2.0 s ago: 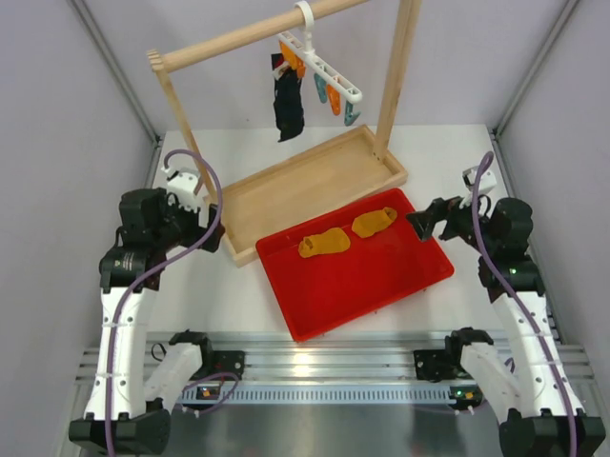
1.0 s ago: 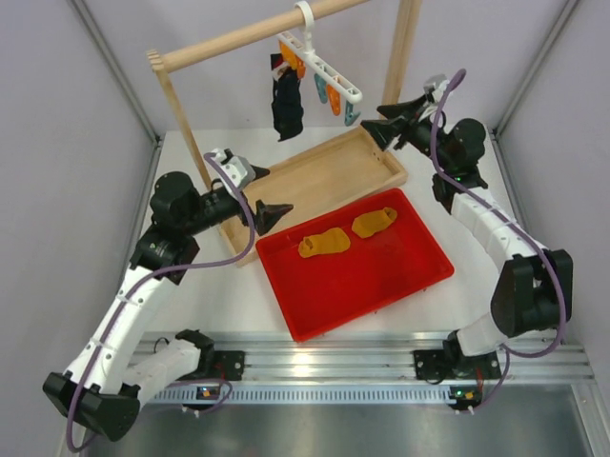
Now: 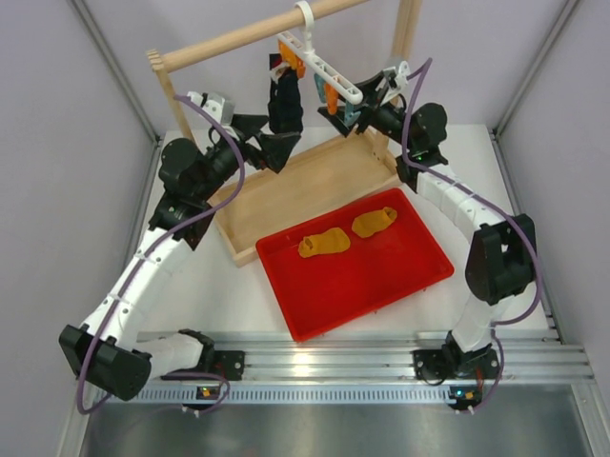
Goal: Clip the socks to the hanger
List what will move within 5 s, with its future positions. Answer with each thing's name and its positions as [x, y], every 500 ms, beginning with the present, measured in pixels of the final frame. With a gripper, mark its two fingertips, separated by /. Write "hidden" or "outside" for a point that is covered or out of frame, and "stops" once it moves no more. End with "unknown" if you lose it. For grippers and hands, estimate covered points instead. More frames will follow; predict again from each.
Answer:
robot's left gripper: [269, 118]/[299, 133] [285, 92]/[314, 102] [300, 80]/[325, 87] [313, 74]/[334, 82] [321, 70]/[331, 74] [326, 69]/[331, 71] [326, 68]/[331, 70] [325, 70]/[330, 72] stops
robot's right gripper: [318, 108]/[328, 91] [316, 102]/[324, 88] [315, 102]/[322, 89] [315, 102]/[322, 90] [318, 99]/[325, 86] [325, 106]/[334, 93] [324, 105]/[334, 91] [325, 112]/[331, 101] [332, 119]/[335, 110] [335, 108]/[336, 98] [328, 105]/[328, 94]

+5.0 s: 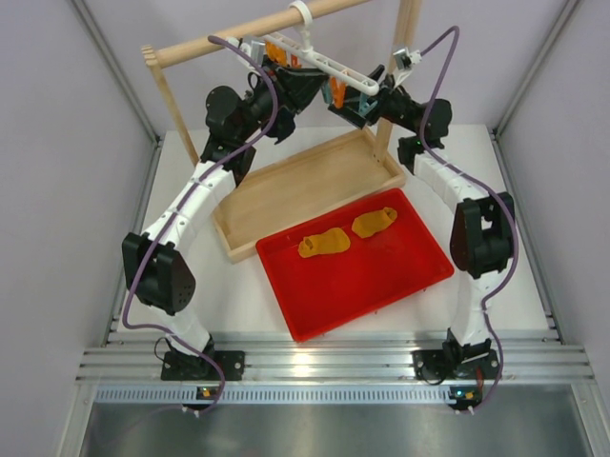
robot's right gripper: [328, 105]/[328, 94] [323, 103]/[324, 91] [319, 91]/[319, 87] [319, 89]/[319, 87] [320, 87]/[320, 85] [320, 85]/[321, 84] [320, 86]/[321, 85] [344, 135]/[349, 128] [356, 189]/[361, 186] [314, 252]/[318, 239] [307, 262]/[314, 247]

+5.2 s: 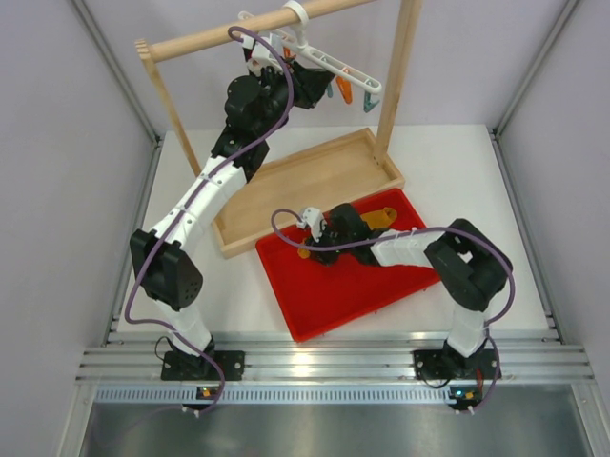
yellow sock: [323, 244] [320, 222] [327, 167] [333, 126] [331, 114] [328, 108] [328, 106] [328, 105] [330, 105] [332, 104] [334, 101]
robot's right gripper: [310, 257]/[313, 250] [320, 228]/[320, 228] [331, 153]/[331, 152] [340, 125]/[340, 125] [337, 118]/[337, 118] [335, 113]/[335, 112] [336, 108]/[336, 107] [337, 107]/[337, 106] [341, 104]/[342, 104] [339, 105]/[339, 105] [341, 97]/[341, 96]

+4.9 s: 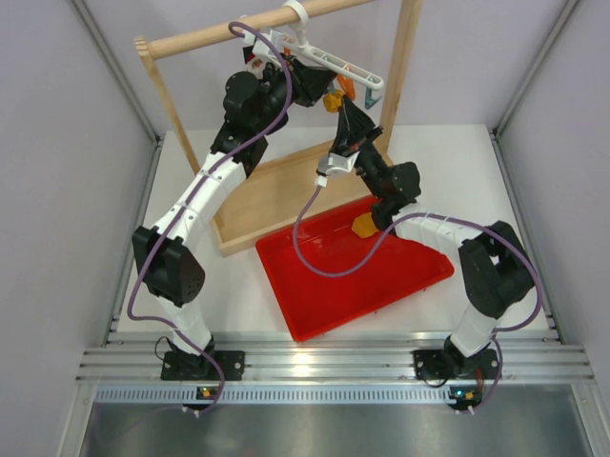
yellow sock: [334, 101] [333, 102] [332, 111] [324, 119] [316, 121] [318, 116] [321, 114] [322, 110] stops
white clip hanger: [315, 57] [317, 58] [318, 61] [311, 67] [307, 68] [310, 66] [314, 64] stops
black sock: [267, 94] [269, 97] [274, 99] [283, 95] [287, 90] [284, 92] [280, 96] [277, 98] stops
robot's left gripper: [332, 72]/[336, 73] [332, 82]/[344, 83] [324, 94]/[339, 95] [314, 100]/[332, 102] [310, 101]/[329, 106] [318, 96]/[338, 104] [320, 98]/[341, 106] [317, 102]/[340, 110] [299, 100]/[322, 108] [309, 91]/[329, 97] [317, 80]/[335, 83]
robot's right gripper: [341, 97]/[341, 96] [341, 97]/[341, 96] [337, 105]/[343, 100] [339, 139]/[350, 125] [339, 150]/[361, 117] [332, 138]/[351, 112] [329, 114]/[344, 103] [337, 98]/[345, 92] stops

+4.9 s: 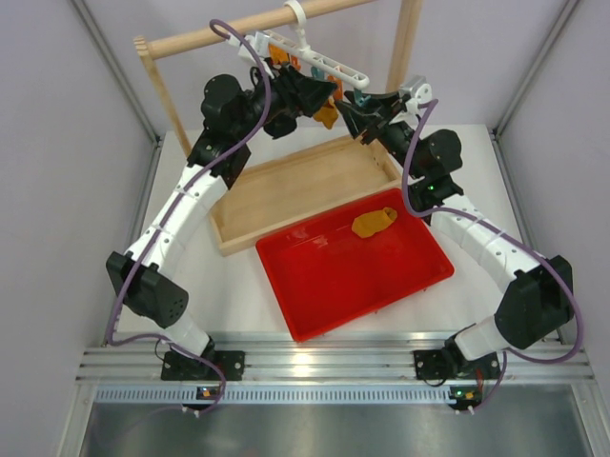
robot's left gripper: [316, 80]/[336, 83] [321, 81]/[337, 83] [314, 81]/[332, 82] [314, 83]/[331, 86] [327, 82]/[343, 85] [326, 77]/[343, 79] [330, 79]/[346, 80] [343, 82]/[346, 83] stops
robot's right gripper: [337, 99]/[345, 92] [335, 100]/[343, 93] [335, 100]/[343, 93] [335, 100]/[343, 93] [335, 100]/[343, 93] [336, 98]/[344, 91] [336, 98]/[344, 91] [338, 105]/[350, 95] [362, 142]/[380, 126] [384, 211]/[393, 205] [388, 214]/[400, 218]

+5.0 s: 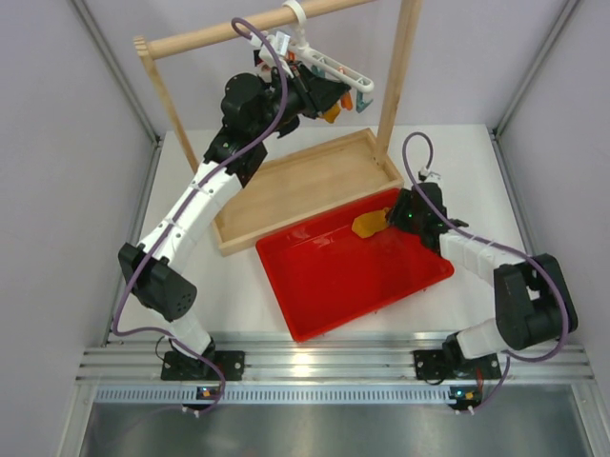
yellow sock: [374, 223] [374, 223] [376, 221] [366, 231] [355, 245] [358, 246] [359, 240] [363, 199] [349, 152] [345, 144] [339, 143]
robot's right gripper: [387, 216]/[399, 219] [387, 221]/[398, 226] [388, 220]/[395, 223] [375, 231]/[375, 231] [357, 237]/[368, 231] [358, 227]/[371, 227] [362, 233]/[363, 233] [366, 180]/[367, 180] [357, 136]/[357, 136] [352, 126]/[353, 126] [346, 126]/[346, 126]

